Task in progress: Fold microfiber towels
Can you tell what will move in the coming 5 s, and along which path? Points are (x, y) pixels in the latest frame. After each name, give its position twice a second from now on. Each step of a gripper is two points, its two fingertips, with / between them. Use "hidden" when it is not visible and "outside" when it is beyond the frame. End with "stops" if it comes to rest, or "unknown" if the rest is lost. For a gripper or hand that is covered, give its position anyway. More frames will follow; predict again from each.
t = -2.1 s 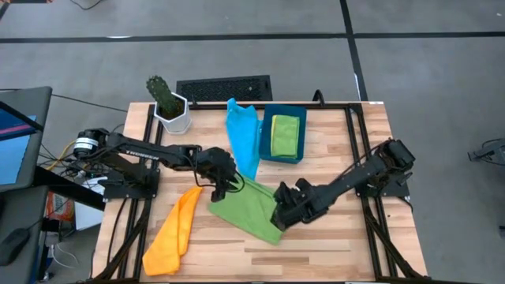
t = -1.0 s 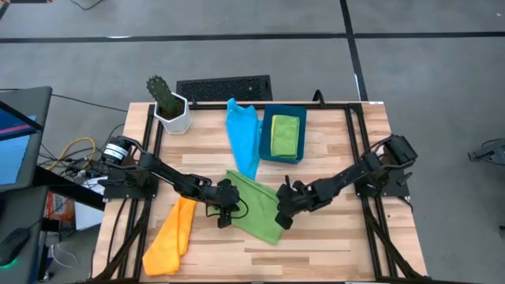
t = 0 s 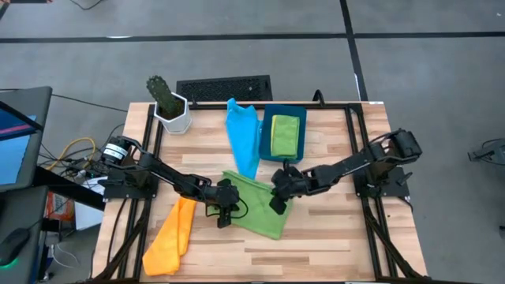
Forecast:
robot's left gripper: (238, 209)/(238, 209) (238, 209)/(238, 209) (238, 209)/(238, 209) (231, 202)/(231, 202) (221, 215)/(221, 215) (225, 221)/(225, 221) (229, 221)/(229, 221) (230, 223)/(230, 223) (220, 220)/(220, 220) stops
robot's right gripper: (271, 194)/(272, 191) (273, 187)/(274, 185) (268, 183)/(270, 181) (254, 217)/(255, 216) (254, 231)/(254, 230) (261, 233)/(262, 232) (272, 225)/(272, 224) (279, 234)/(279, 233) (278, 232)/(279, 231) (276, 233)/(277, 232) (253, 227)/(253, 226)

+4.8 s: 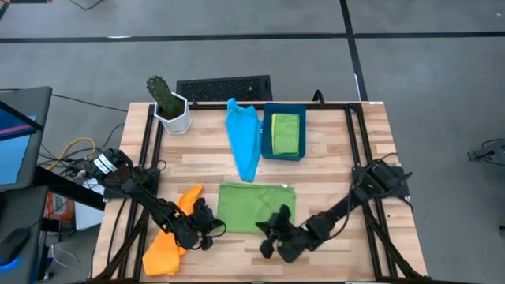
robot's left gripper: (221, 223)/(221, 223) (221, 223)/(221, 223) (222, 222)/(222, 222) (223, 230)/(223, 230) (221, 229)/(221, 229) (222, 229)/(222, 229) (222, 229)/(222, 229) (222, 230)/(222, 230) (222, 210)/(222, 210) (231, 191)/(231, 191) (231, 191)/(231, 191)
robot's right gripper: (256, 225)/(257, 225) (256, 232)/(257, 231) (255, 231)/(256, 230) (255, 231)/(256, 230) (246, 230)/(247, 229) (253, 233)/(253, 233) (279, 235)/(279, 234) (286, 235)/(287, 234) (286, 211)/(286, 211) (287, 192)/(288, 192) (290, 193)/(291, 192)

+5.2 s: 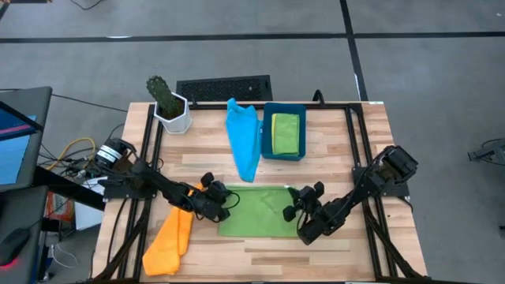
robot's left gripper: (232, 192)/(232, 192) (230, 186)/(230, 186) (228, 185)/(228, 185) (237, 192)/(237, 192) (234, 191)/(234, 191) (232, 186)/(232, 186) (237, 208)/(237, 208) (255, 221)/(255, 221) (258, 219)/(258, 219) (259, 217)/(259, 217) (260, 222)/(260, 222)
robot's right gripper: (288, 188)/(289, 187) (287, 181)/(288, 181) (289, 179)/(290, 178) (271, 181)/(272, 181) (266, 178)/(267, 177) (269, 203)/(270, 202) (297, 236)/(297, 236) (295, 239)/(295, 238) (292, 235)/(292, 234) (295, 236)/(295, 232) (299, 241)/(300, 230)

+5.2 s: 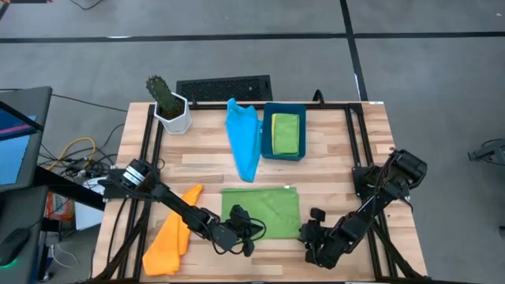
green microfiber towel with white tag: (260, 213) (260, 216) (259, 215) (256, 215) (254, 215) (254, 211) (254, 210) (254, 209) (253, 207) stops
robot's left gripper: (263, 228)/(263, 228) (265, 232)/(265, 232) (264, 232)/(264, 232) (255, 225)/(255, 225) (243, 227)/(243, 227) (240, 222)/(240, 222) (249, 214)/(249, 214) (242, 215)/(242, 215) stops
robot's right gripper: (299, 239)/(300, 229) (297, 239)/(297, 238) (283, 239)/(283, 237) (268, 235)/(267, 233) (259, 232)/(258, 230) (259, 232)/(259, 231) (260, 232)/(259, 230) (254, 236)/(254, 235) (249, 230)/(248, 228) (245, 230)/(244, 228) (241, 224)/(241, 223)

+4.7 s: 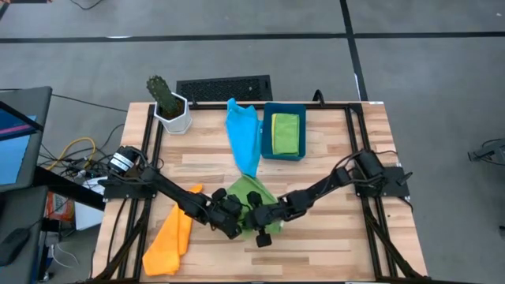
robot's left gripper: (241, 213)/(241, 213) (242, 210)/(242, 210) (239, 230)/(239, 230) (239, 235)/(239, 235) (238, 222)/(238, 222) (241, 224)/(241, 224) (242, 225)/(242, 225) (242, 225)/(242, 225) (241, 224)/(241, 224) (242, 228)/(242, 228) (241, 228)/(241, 228)
robot's right gripper: (242, 225)/(242, 224) (241, 226)/(241, 224) (240, 226)/(239, 221) (239, 222)/(238, 213) (238, 219)/(235, 207) (272, 223)/(268, 211) (278, 228)/(274, 217) (276, 223)/(272, 213) (281, 225)/(276, 215) (279, 222)/(274, 213) (277, 221)/(272, 212)

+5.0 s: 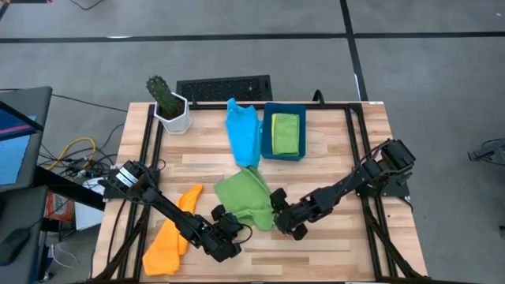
green microfiber towel with white tag: (247, 199) (247, 199) (247, 199) (246, 200) (244, 203) (244, 204) (242, 207) (240, 210) (240, 213) (239, 215) (239, 217)
robot's left gripper: (241, 228)/(241, 228) (241, 229)/(241, 229) (241, 229)/(241, 229) (241, 230)/(241, 230) (238, 237)/(238, 237) (238, 236)/(238, 236) (241, 231)/(241, 231) (233, 231)/(233, 231) (226, 233)/(226, 233) (224, 240)/(224, 240) (223, 242)/(223, 242)
robot's right gripper: (277, 221)/(272, 212) (278, 220)/(273, 212) (277, 214)/(275, 211) (276, 212)/(275, 210) (274, 206)/(274, 205) (273, 205)/(272, 197) (263, 203)/(262, 194) (253, 216)/(253, 210) (252, 212)/(252, 206) (249, 197)/(249, 191) (252, 191)/(252, 186)

